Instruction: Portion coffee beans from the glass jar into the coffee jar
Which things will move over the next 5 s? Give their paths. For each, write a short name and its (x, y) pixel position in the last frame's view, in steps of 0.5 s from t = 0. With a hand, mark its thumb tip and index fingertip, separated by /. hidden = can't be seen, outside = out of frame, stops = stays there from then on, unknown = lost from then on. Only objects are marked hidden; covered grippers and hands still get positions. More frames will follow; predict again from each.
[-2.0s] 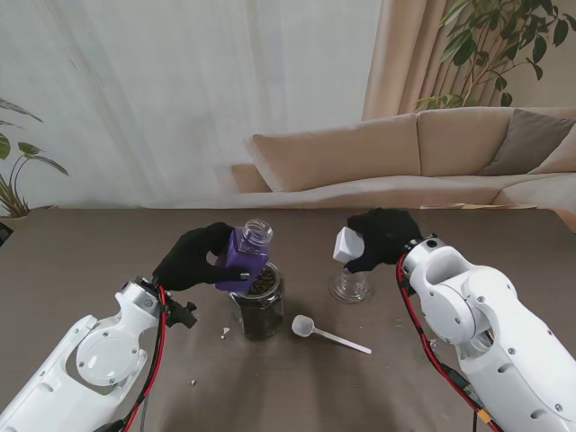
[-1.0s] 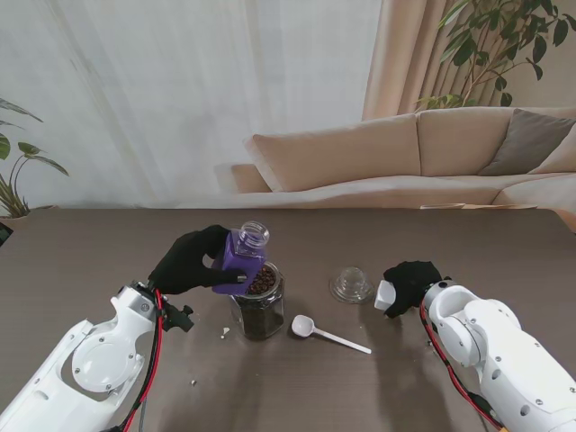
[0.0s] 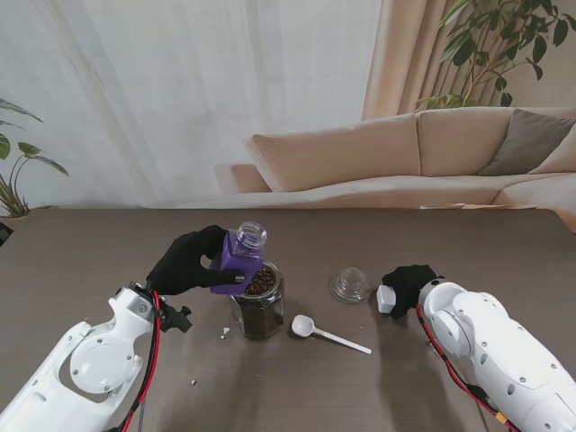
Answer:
white square lid: (389, 299) (400, 300) (422, 300) (433, 301) (436, 306) stops
right hand: (392, 315)/(383, 280) (403, 316)/(394, 280) (427, 316)/(418, 280) (437, 319)/(428, 283) (431, 312)/(425, 278) (392, 300)/(392, 273) (358, 315)/(353, 290) (338, 328)/(334, 305) (327, 337)/(325, 315) (325, 340)/(324, 318) (323, 341)/(322, 321)

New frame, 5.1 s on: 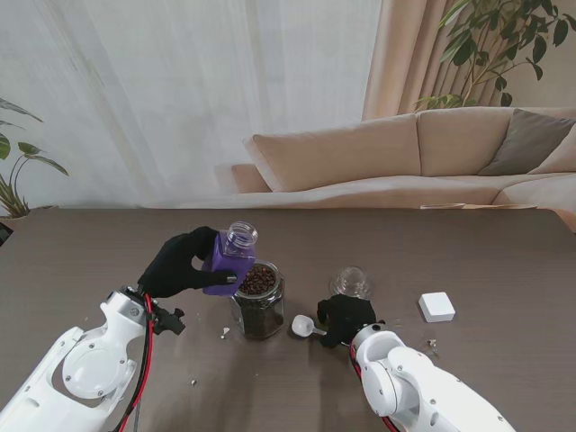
right hand: (322, 341)/(321, 321) (320, 337)/(320, 323) (316, 334)/(318, 323) (317, 337)/(319, 325) (312, 336)/(316, 325) (309, 334)/(315, 324) (309, 331)/(313, 322) (308, 330)/(314, 321) (306, 330)/(312, 321) (305, 329)/(313, 321) (308, 326)/(315, 319)

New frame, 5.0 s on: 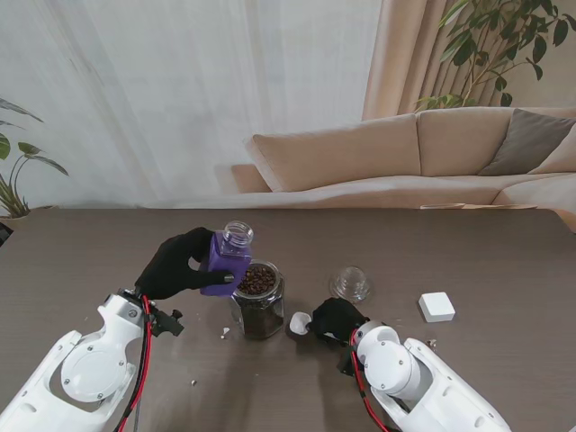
purple coffee jar: (227, 259) (222, 258) (220, 260) (217, 265) (213, 268) (210, 272) (208, 274) (209, 274) stops
white plastic scoop: (323, 331) (331, 319) (334, 274) (313, 254) (296, 255) (280, 261) (279, 263) (274, 271) (272, 273) (271, 274) (273, 268)
left hand: (233, 277)/(217, 233) (228, 276)/(212, 233) (227, 277)/(210, 234) (223, 282)/(205, 239) (220, 285)/(202, 243) (217, 288)/(198, 247) (216, 290)/(196, 248) (216, 291)/(197, 248) stops
right hand: (308, 326)/(315, 319) (315, 315)/(323, 307) (318, 272)/(326, 264) (296, 253)/(304, 244) (281, 257)/(286, 246) (265, 266)/(268, 253) (265, 269)/(266, 256) (261, 281)/(259, 266) (259, 282)/(259, 268) (256, 283)/(258, 269) (259, 273)/(263, 261)

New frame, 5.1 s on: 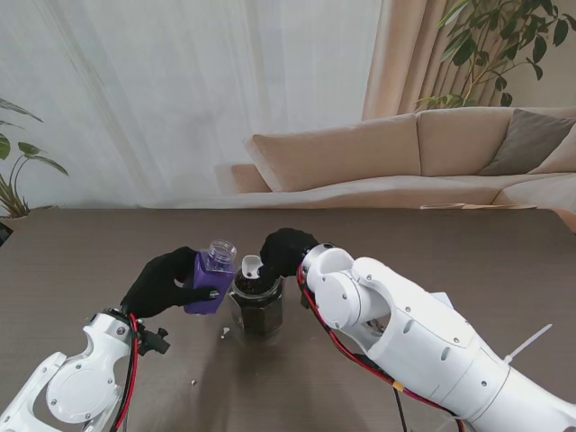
white plastic scoop: (274, 266) (280, 245) (270, 236) (263, 240) (256, 242) (253, 243) (251, 243) (257, 242) (271, 240) (277, 252) (274, 259)
right hand: (259, 272)/(264, 260) (265, 247)/(270, 236) (255, 238)/(261, 226) (249, 244)/(252, 231) (245, 248)/(244, 233) (243, 251)/(239, 234) (241, 251)/(238, 234) (246, 249)/(244, 232) (258, 245)/(259, 231) (264, 259)/(263, 246) (262, 269)/(259, 254)

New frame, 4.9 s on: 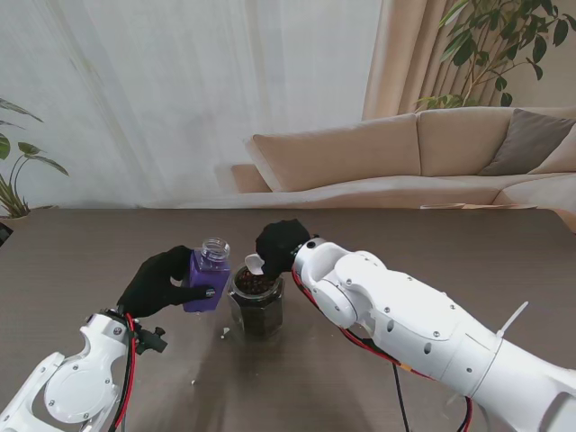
white plastic scoop: (275, 258) (269, 263) (266, 268) (265, 270) (265, 271) (268, 272) (268, 273) (268, 274) (271, 272) (274, 268) (280, 254)
right hand: (263, 268)/(259, 253) (260, 274)/(256, 259) (258, 282)/(253, 266) (256, 283)/(252, 268) (254, 282)/(254, 268) (256, 281)/(256, 268) (256, 282)/(256, 270) (256, 283)/(257, 270) (258, 280)/(261, 267) (261, 274)/(265, 263) (268, 258)/(272, 248)

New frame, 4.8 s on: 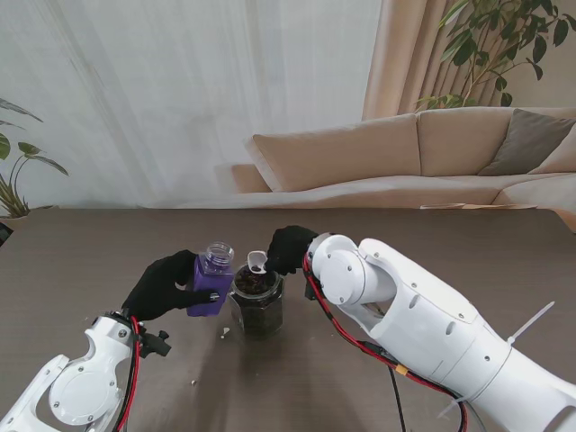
purple coffee jar: (211, 280) (216, 290) (219, 287) (223, 284) (224, 283) (224, 283) (218, 285) (212, 287) (209, 286) stops
white plastic scoop: (278, 262) (284, 240) (275, 245) (265, 249) (261, 253) (259, 253) (262, 251) (269, 254) (277, 258) (275, 262) (269, 268)
left hand: (218, 296)/(199, 255) (224, 305)/(205, 265) (226, 302)/(209, 261) (229, 299)/(212, 258) (230, 298)/(213, 257) (230, 298)/(213, 256) (225, 300)/(207, 258) (219, 302)/(200, 261) (216, 301)/(198, 261) stops
right hand: (265, 266)/(269, 256) (272, 244)/(276, 233) (263, 247)/(267, 236) (253, 251)/(258, 238) (251, 256)/(253, 243) (250, 258)/(250, 244) (252, 256)/(254, 242) (259, 258)/(261, 246) (266, 263)/(269, 251) (264, 270)/(266, 258) (259, 279)/(259, 265)

